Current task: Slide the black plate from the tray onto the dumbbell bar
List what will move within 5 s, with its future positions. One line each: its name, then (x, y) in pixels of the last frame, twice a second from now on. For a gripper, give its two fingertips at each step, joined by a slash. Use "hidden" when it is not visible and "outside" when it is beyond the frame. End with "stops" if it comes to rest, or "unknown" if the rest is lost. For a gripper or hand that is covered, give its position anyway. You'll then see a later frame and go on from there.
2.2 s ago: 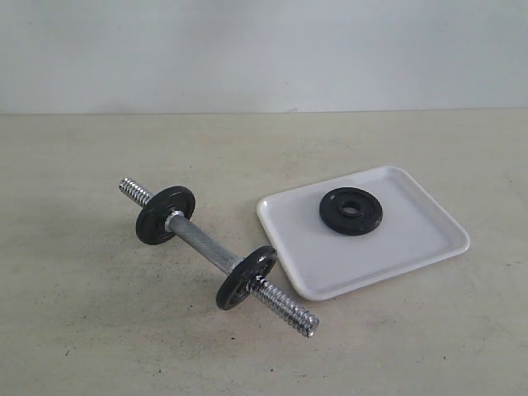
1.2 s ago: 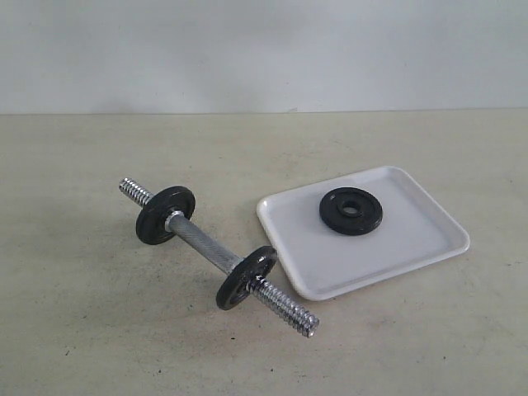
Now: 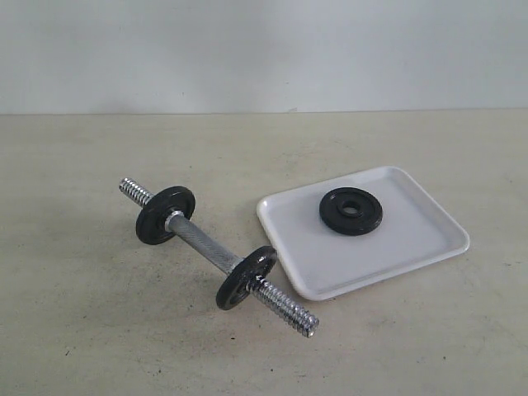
robot's left gripper: outside outside outside outside outside outside (20, 157)/(23, 159) (119, 206)/(141, 240) (120, 155)/(151, 202) (161, 214)/(180, 265) (191, 230)/(190, 286)

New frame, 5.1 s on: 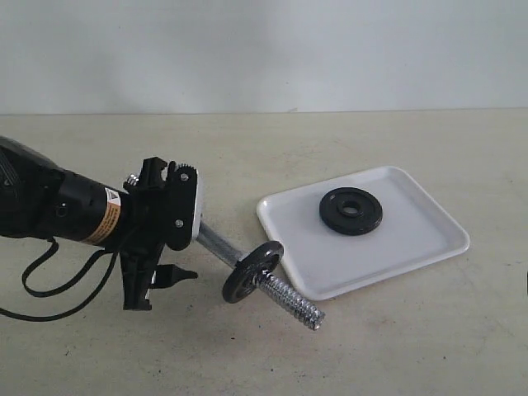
chrome dumbbell bar with two plates: (217, 245) (224, 240) (231, 236) (232, 243) (233, 249) (221, 249) (215, 255) (215, 267) (218, 273) (217, 274) (204, 268)
robot's left gripper: (196, 219)/(192, 275) (218, 204)/(204, 256) (234, 219)/(223, 257) (239, 231)/(232, 259) (248, 242)/(244, 268) (238, 247)/(245, 261) (236, 264)/(244, 279) (239, 267)/(246, 283) (240, 273)/(246, 289) (247, 262)/(254, 278) (251, 229)/(258, 246)

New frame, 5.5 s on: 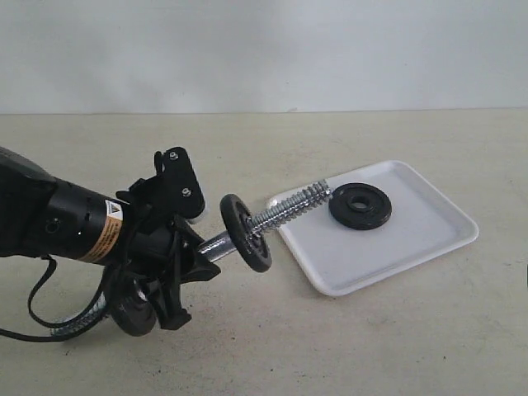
chrome dumbbell bar with two plates: (191, 262) (181, 252) (179, 248) stops
robot's left gripper: (212, 247)/(218, 265) (196, 228)/(204, 246) stops
robot's right gripper: outside outside outside (491, 287)/outside (476, 275)/outside (418, 211)/(501, 213) (404, 205)/(478, 201) (358, 200)/(424, 177) (340, 213)/(402, 195) (334, 217)/(394, 201) (331, 215)/(390, 199)

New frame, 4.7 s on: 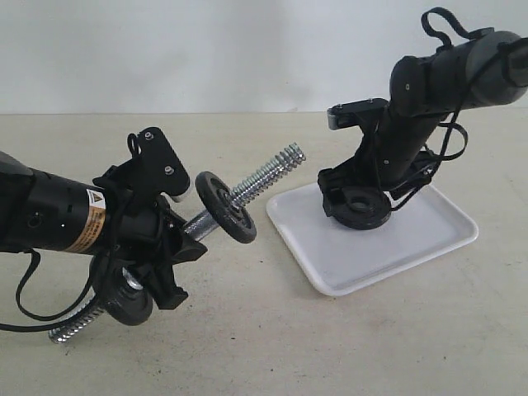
chrome dumbbell bar with two plates: (178, 245) (178, 245) (178, 245) (178, 245) (178, 245) (178, 245) (178, 245) (177, 248) (176, 254) (176, 260) (181, 261)
black weight plate: (360, 206) (360, 206) (360, 206) (360, 206) (363, 204) (372, 187) (381, 171) (391, 148) (402, 115) (395, 108) (378, 129)
robot's left gripper: (192, 228)/(202, 245) (192, 228)/(202, 245) (192, 228)/(202, 245) (192, 228)/(202, 245) (192, 228)/(202, 245) (192, 228)/(202, 245) (192, 228)/(202, 245) (193, 228)/(202, 245) (192, 234)/(200, 253) (194, 242)/(201, 262) (198, 244)/(204, 264)
robot's right gripper: (329, 211)/(389, 197) (333, 218)/(392, 201) (332, 218)/(390, 201) (334, 226)/(391, 209) (335, 226)/(386, 214) (330, 223)/(383, 213) (334, 193)/(392, 185) (357, 151)/(422, 140) (348, 92)/(406, 114) (356, 75)/(411, 103) (345, 117)/(397, 149)

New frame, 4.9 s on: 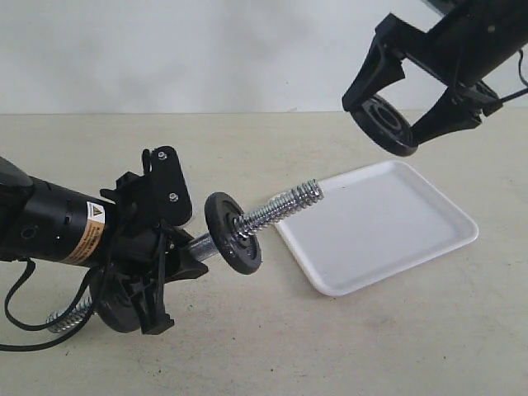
chrome dumbbell bar with two plates: (181, 261) (181, 261) (181, 261) (177, 257) (175, 254) (174, 253) (173, 251) (170, 247) (170, 243) (172, 227) (185, 202)
black weight plate: (384, 125) (357, 148) (328, 167) (324, 167) (324, 164) (317, 164) (312, 162) (298, 161) (293, 156) (282, 137) (257, 126)
robot's left gripper: (198, 244)/(204, 264) (198, 244)/(204, 264) (199, 245)/(205, 265) (199, 245)/(205, 265) (191, 235)/(199, 254) (191, 235)/(199, 253) (188, 231)/(196, 249) (184, 227)/(194, 245) (182, 224)/(192, 241) (184, 204)/(195, 220) (188, 184)/(201, 198)
robot's right gripper: (350, 105)/(404, 136) (328, 124)/(374, 160) (289, 148)/(338, 181) (289, 150)/(339, 182) (291, 142)/(342, 174) (286, 139)/(337, 173) (277, 140)/(329, 175) (259, 145)/(314, 176) (257, 143)/(312, 174) (251, 121)/(305, 157) (244, 84)/(293, 129)

